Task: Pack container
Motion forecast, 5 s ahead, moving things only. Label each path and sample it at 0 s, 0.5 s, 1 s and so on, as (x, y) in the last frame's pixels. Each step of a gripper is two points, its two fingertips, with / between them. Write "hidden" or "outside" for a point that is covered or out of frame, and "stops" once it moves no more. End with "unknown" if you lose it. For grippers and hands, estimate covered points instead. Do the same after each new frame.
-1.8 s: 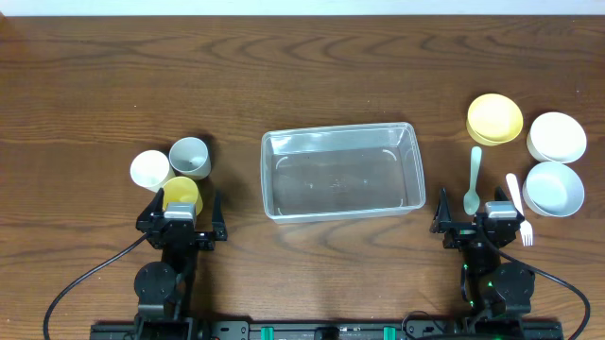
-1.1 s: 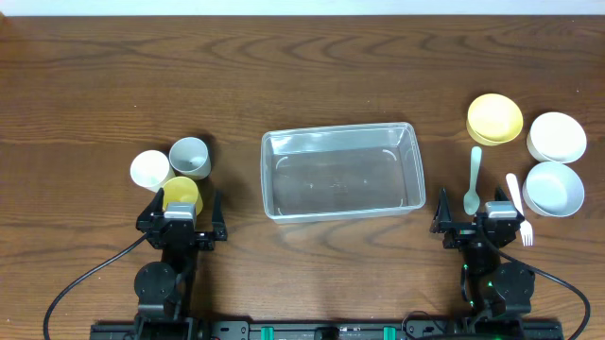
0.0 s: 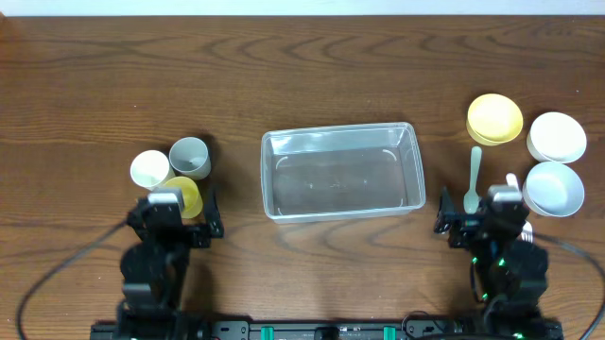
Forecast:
yellow cup: (182, 197) (182, 197) (182, 197) (183, 199) (187, 196) (193, 187) (225, 176) (257, 165) (283, 157) stops
robot's left gripper: (159, 188)/(211, 187) (155, 171)/(209, 169) (170, 182)/(220, 181) (189, 202)/(222, 201) (205, 202)/(206, 202) (210, 185)/(211, 185) (288, 145)/(289, 146) (302, 158)/(303, 159) (284, 159)/(308, 169) (212, 93)/(257, 104) (183, 142)/(220, 141)
robot's right gripper: (444, 188)/(496, 187) (436, 165)/(487, 165) (424, 177)/(470, 177) stops

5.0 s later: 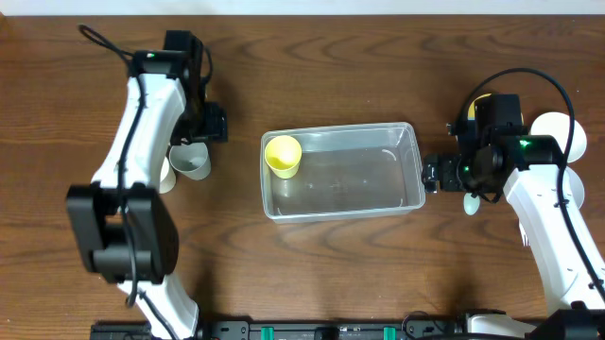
grey cup: (190, 158) (192, 159) hidden hidden hidden (278, 195) stops
white cup: (152, 171) (152, 171) (152, 171) (152, 171) (152, 171) (152, 171) (152, 171) (152, 171) (157, 174) (178, 148) hidden
robot's left gripper: (183, 142)/(220, 141) (209, 161)/(210, 161) (226, 144)/(227, 144) (295, 160)/(296, 161) (295, 197)/(296, 198) (283, 199)/(301, 209) (234, 111)/(266, 121) (150, 137)/(180, 132) (176, 177)/(186, 175) (186, 157)/(187, 157) (305, 128)/(306, 129)

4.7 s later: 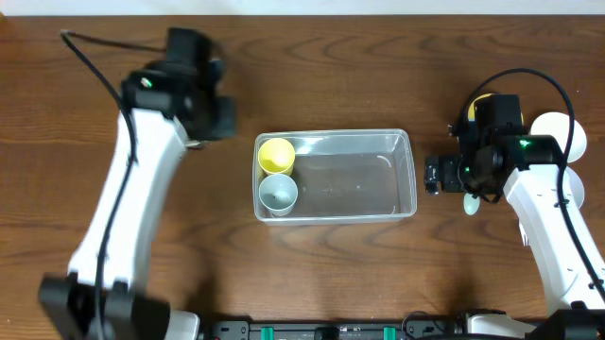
white cup: (189, 128) hidden hidden (304, 157) stops
yellow bowl: (494, 119) (494, 119) (494, 119) (494, 119) (494, 119) (494, 119) (494, 119) (494, 119) (488, 114) (471, 101) (455, 88)
robot's left gripper: (219, 123)/(220, 123) (330, 143)/(330, 144) (331, 167)/(332, 167) (304, 157)/(327, 174) (301, 122)/(336, 149) (202, 83)/(254, 94) (151, 132)/(206, 128) (165, 173)/(215, 168) stops
robot's right gripper: (426, 179)/(473, 179) (426, 179)/(473, 180) (426, 179)/(473, 180) (426, 180)/(473, 180) (426, 180)/(473, 181) (431, 159)/(480, 160) (479, 78)/(535, 79) (453, 122)/(495, 120) (461, 131)/(473, 131) (468, 127)/(468, 127) (428, 91)/(428, 91)

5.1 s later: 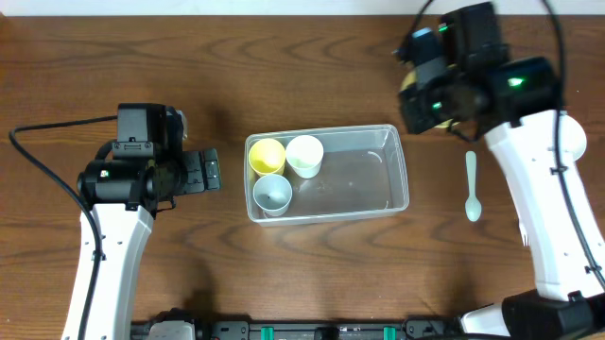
yellow bowl: (431, 96) (374, 148) (370, 162) (365, 166) stops
pale blue-grey bowl: hidden (553, 189) (553, 189) (553, 189) hidden (553, 189) (553, 189) (547, 175) (541, 161) (535, 147) (423, 119)
robot's right gripper: (405, 104)/(405, 104) (343, 162)/(343, 162) (346, 175)/(358, 166) (353, 164)/(374, 152) (512, 83)/(559, 96) (514, 169)/(548, 191) (515, 180)/(534, 193) (518, 188)/(525, 192) (523, 190)/(523, 190) (507, 131)/(507, 131) (367, 141)/(367, 141)

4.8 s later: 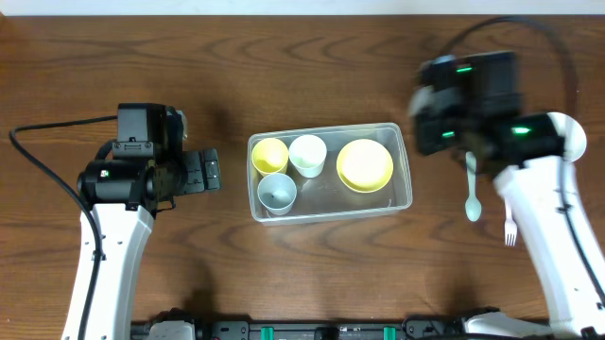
pale blue-grey bowl: (444, 106) (390, 138) (366, 160) (365, 165) stops
white bowl: (557, 138) (557, 138) (557, 138) (557, 138) (557, 138) (557, 138) (555, 145) (551, 145) (496, 120) (420, 102) (365, 163)
robot's right gripper: (411, 120)/(411, 120) (347, 162)/(347, 162) (344, 169)/(359, 156) (436, 89)/(467, 87) (537, 104)/(569, 115) (519, 136)/(545, 146) (526, 143)/(532, 145) (528, 144)/(528, 144) (491, 83)/(491, 83) (362, 136)/(362, 136) (345, 162)/(354, 157)

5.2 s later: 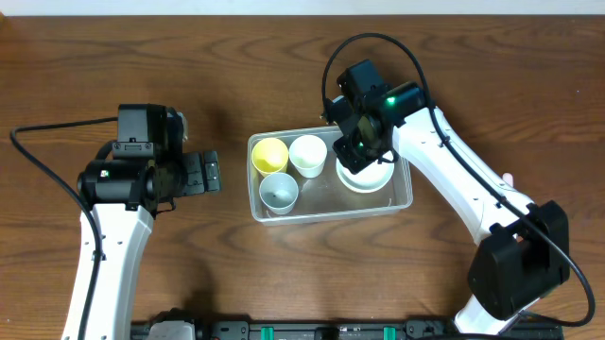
robot's right gripper: (343, 163)/(356, 155) (420, 118)/(447, 116) (476, 172)/(508, 182) (459, 195)/(498, 210) (460, 201)/(498, 215) (459, 201)/(497, 215) (464, 202)/(494, 214) (471, 205)/(487, 211) (472, 206)/(486, 211) (473, 205)/(485, 210) (465, 194)/(477, 198)

